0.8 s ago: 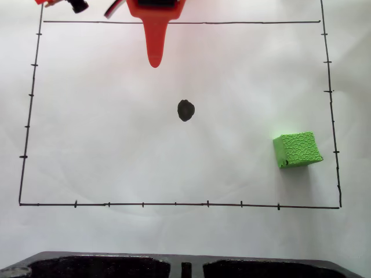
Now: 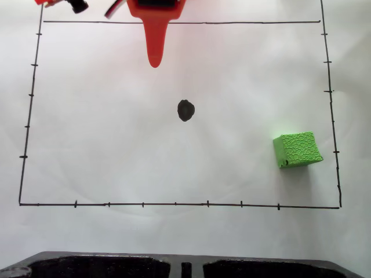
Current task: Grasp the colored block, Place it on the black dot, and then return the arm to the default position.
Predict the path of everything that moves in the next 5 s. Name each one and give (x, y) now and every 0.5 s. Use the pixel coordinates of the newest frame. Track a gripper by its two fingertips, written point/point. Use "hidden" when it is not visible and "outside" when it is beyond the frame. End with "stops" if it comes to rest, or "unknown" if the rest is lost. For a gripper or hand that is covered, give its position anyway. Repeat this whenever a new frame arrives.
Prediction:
green textured block: (297, 150) (297, 150) (297, 150) (297, 150) (297, 150) (297, 150) (297, 150) (297, 150) (297, 150) (297, 147) (294, 143)
orange robot gripper: (155, 67)/(155, 63) (168, 69)/(168, 65) (182, 72)/(181, 68) (248, 103)/(245, 94) (302, 136)/(296, 116) (307, 169)/(294, 123) (306, 180)/(293, 126) (306, 190)/(292, 130) (302, 182)/(290, 131) (298, 165)/(291, 131) (296, 158)/(289, 127)

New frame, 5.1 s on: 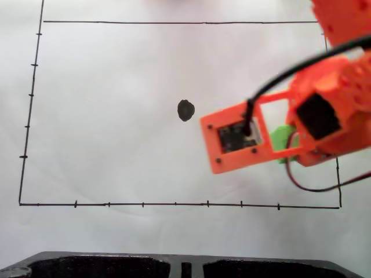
green textured block: (293, 142) (227, 115) (183, 102) (178, 107) (183, 107) (187, 107) stops
orange robot gripper: (295, 158)/(289, 126) (230, 129)/(224, 102) (186, 116)/(181, 91) (182, 127)/(177, 95) (189, 140)/(181, 95) (197, 145)/(184, 86) (201, 108)/(175, 44) (190, 49)/(161, 12) (165, 32)/(164, 28) (166, 61)/(165, 58) (163, 65)/(163, 61)

